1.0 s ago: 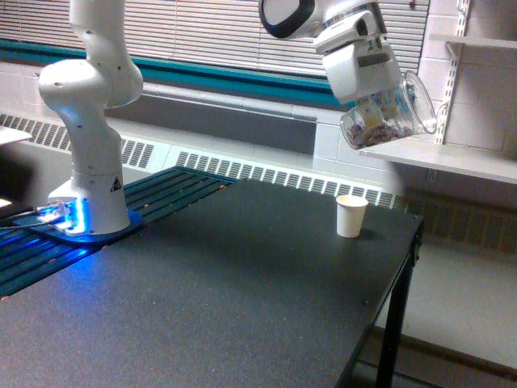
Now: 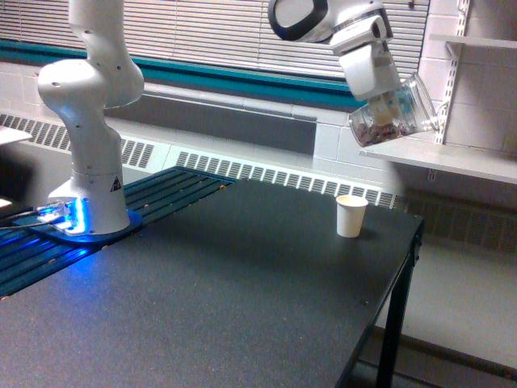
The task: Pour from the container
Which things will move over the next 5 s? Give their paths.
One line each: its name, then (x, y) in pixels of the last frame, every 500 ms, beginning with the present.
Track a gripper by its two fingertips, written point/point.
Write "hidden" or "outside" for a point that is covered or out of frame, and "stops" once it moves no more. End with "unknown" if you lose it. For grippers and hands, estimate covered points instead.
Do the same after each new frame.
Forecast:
clear plastic container: (393, 113) (382, 123) (368, 128) (357, 135) (348, 151) (342, 158) (334, 163) (325, 168) (323, 171) (328, 172) (328, 174)
small reddish pieces: (381, 134) (373, 141) (358, 144) (347, 149) (337, 163) (332, 169) (325, 173) (317, 177) (315, 179) (320, 180) (320, 181)
gripper: (392, 124)/(393, 124) (385, 131)/(385, 130) (366, 137)/(366, 136) (355, 139)/(354, 139) (345, 156)/(344, 156) (341, 162)/(340, 162) (333, 168)/(332, 167) (323, 171)/(322, 171) (318, 175)/(317, 174) (325, 174)/(324, 174) (324, 176)/(323, 176)

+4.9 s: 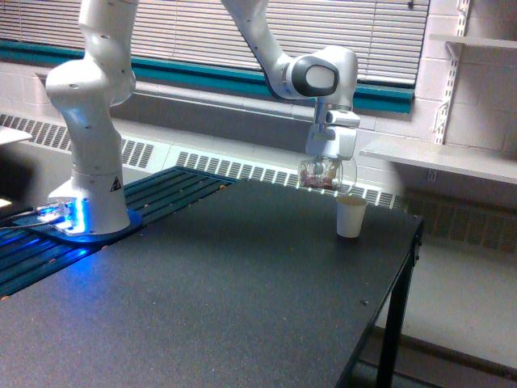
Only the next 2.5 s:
small reddish pieces: (320, 181) (319, 180) (324, 183) (332, 189) (343, 196) (352, 202)

